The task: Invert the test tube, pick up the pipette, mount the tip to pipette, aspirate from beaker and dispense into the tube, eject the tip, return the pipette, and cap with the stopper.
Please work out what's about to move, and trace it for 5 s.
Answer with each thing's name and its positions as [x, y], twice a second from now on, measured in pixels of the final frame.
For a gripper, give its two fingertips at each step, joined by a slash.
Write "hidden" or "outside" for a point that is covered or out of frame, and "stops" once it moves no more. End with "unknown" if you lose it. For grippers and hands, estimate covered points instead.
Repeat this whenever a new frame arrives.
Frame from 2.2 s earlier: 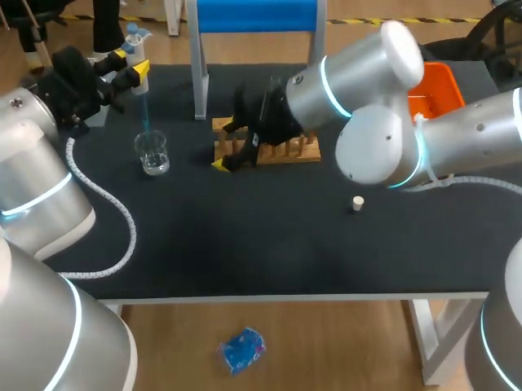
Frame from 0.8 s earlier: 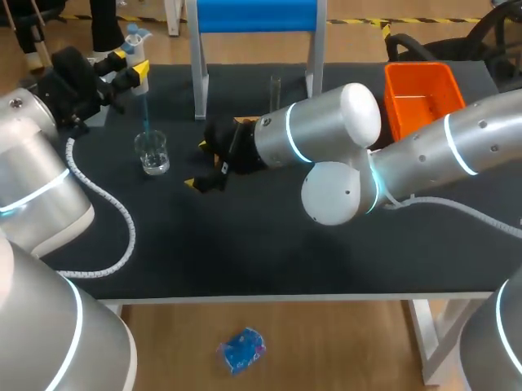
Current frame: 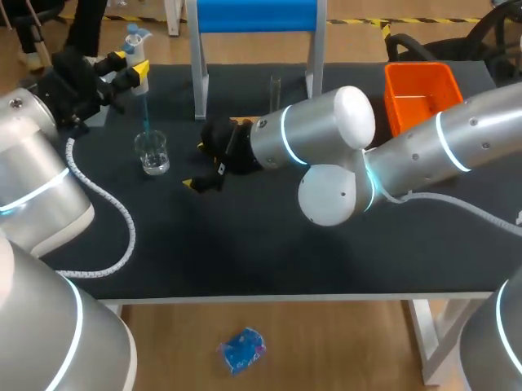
white and blue pipette: [139, 73] [139, 82] [142, 90] [143, 94] [144, 97] stops
robot's left gripper: [138, 55]/[146, 62] [138, 64]/[147, 71] [139, 73]/[148, 79] [141, 77]/[150, 83] stops
robot's right gripper: [184, 184]/[197, 152] [184, 184]/[197, 152] [184, 184]/[197, 152] [184, 184]/[197, 152] [184, 184]/[197, 152] [184, 184]/[197, 152] [184, 184]/[197, 152] [183, 170]/[194, 136] [190, 133]/[199, 96] [205, 101]/[206, 66] [194, 73]/[188, 41]

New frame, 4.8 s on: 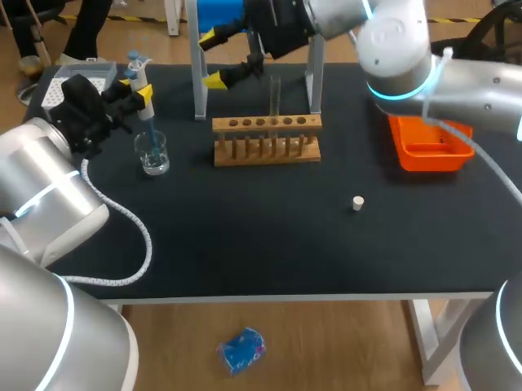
robot's right gripper: [201, 84]/[198, 51] [184, 68]/[177, 37] [183, 62]/[175, 39] [151, 46]/[150, 45] [147, 47]/[147, 47] [133, 49]/[133, 49] [127, 52]/[126, 52] [125, 51]/[125, 51] [126, 54]/[125, 54] [128, 58]/[128, 58] [129, 62]/[128, 62]

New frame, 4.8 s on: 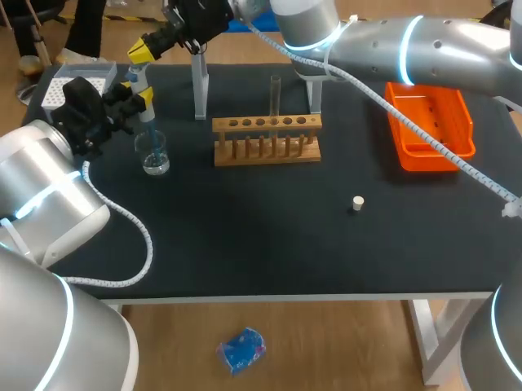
robot's right gripper: [128, 61]/[128, 61] [128, 63]/[128, 63] [125, 55]/[125, 55] [123, 46]/[122, 46] [135, 50]/[128, 37] [183, 59]/[170, 31] [238, 67]/[225, 34] [243, 67]/[234, 34] [288, 73]/[283, 42] [300, 93]/[295, 64] [295, 100]/[290, 72]

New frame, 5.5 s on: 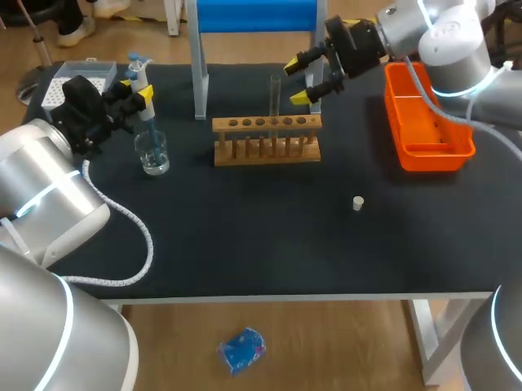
white and blue pipette: [144, 99] [144, 99] [142, 94] [139, 88] [137, 78] [136, 67] [135, 43] [134, 17] [178, 10] [233, 8] [262, 5]
robot's left gripper: [142, 82]/[150, 87] [142, 82]/[150, 87] [142, 81]/[150, 86] [136, 70]/[145, 75] [134, 62]/[143, 68] [134, 54]/[143, 60] [125, 8]/[136, 15] outside outside outside outside

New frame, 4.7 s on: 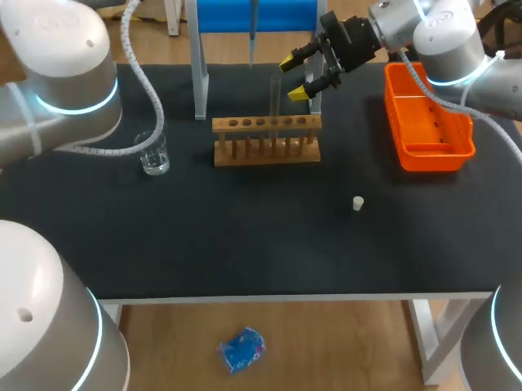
white and blue pipette: [254, 7] [268, 5] [278, 4] [276, 5] [276, 8] [277, 10] [276, 13] [276, 15] [278, 15] [277, 14] [274, 12]

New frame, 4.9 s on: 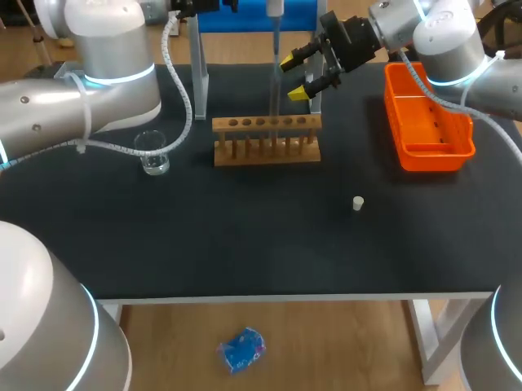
white and blue pipette: [275, 12] [271, 13] [272, 15] [274, 16] [275, 18] [278, 24] [281, 29] [281, 30] stops
robot's left gripper: outside outside outside outside outside outside outside/[292, 7] outside/[293, 8] [291, 1]/[294, 9] stops

